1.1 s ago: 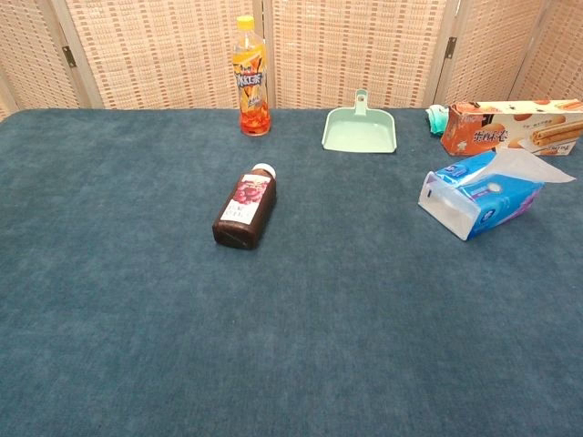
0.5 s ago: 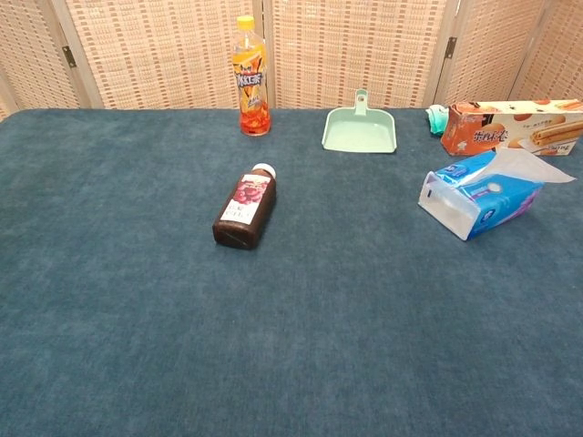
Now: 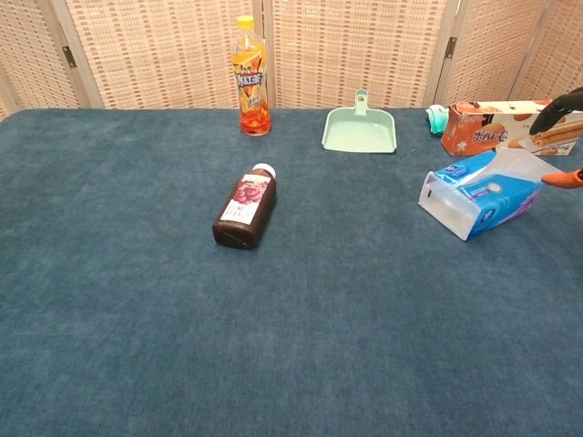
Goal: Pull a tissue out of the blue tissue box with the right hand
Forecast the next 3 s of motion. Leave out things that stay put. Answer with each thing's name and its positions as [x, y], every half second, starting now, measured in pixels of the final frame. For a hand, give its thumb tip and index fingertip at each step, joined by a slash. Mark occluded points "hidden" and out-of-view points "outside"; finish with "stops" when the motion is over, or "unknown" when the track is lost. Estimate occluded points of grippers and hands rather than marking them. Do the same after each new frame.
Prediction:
white tissue: [516, 166] [511, 165] [496, 167] [521, 121] [524, 231] [554, 317] [561, 364]
right robot hand: [543, 179]/[532, 132] [506, 188]/[514, 155] [524, 153]/[541, 149] outside outside outside outside

